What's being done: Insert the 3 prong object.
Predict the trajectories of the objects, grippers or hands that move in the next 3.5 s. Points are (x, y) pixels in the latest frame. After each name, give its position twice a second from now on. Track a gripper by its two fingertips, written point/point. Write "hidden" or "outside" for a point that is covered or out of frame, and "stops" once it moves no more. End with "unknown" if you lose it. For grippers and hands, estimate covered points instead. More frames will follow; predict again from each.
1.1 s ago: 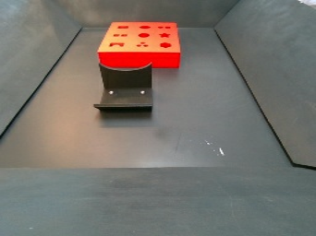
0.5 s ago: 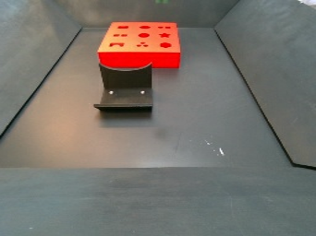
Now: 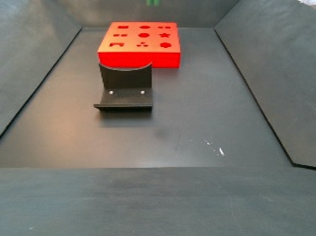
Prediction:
green three-prong peg: (153, 2) (145, 10) (141, 14) (140, 16) (138, 19) (141, 20) (140, 21) (142, 23)
robot gripper: outside outside outside outside outside outside (128, 6)/(148, 5) (131, 16)/(150, 15)

